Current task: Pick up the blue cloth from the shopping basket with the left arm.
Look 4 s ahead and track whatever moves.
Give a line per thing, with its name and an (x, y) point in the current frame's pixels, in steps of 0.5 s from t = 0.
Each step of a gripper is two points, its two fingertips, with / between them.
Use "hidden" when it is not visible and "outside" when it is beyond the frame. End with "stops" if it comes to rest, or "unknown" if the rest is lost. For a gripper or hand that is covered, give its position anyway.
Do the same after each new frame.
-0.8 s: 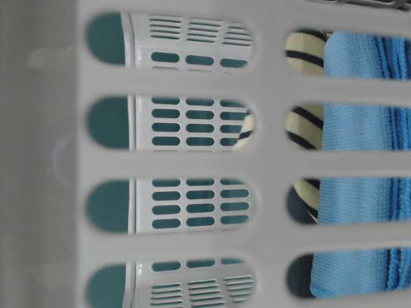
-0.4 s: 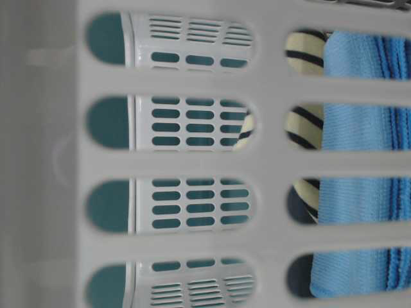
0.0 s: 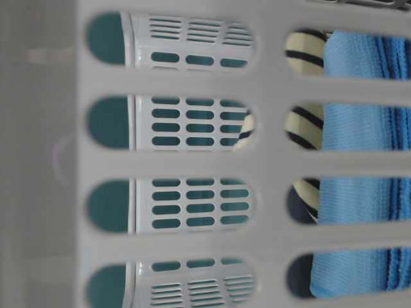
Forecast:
blue cloth: (371, 164) (371, 164) (371, 164) (372, 163) (363, 162) (122, 153) hidden hidden hidden
black robot gripper: outside outside outside (410, 207)/(398, 191) (385, 196)/(372, 187) (122, 185)/(109, 180) outside outside outside

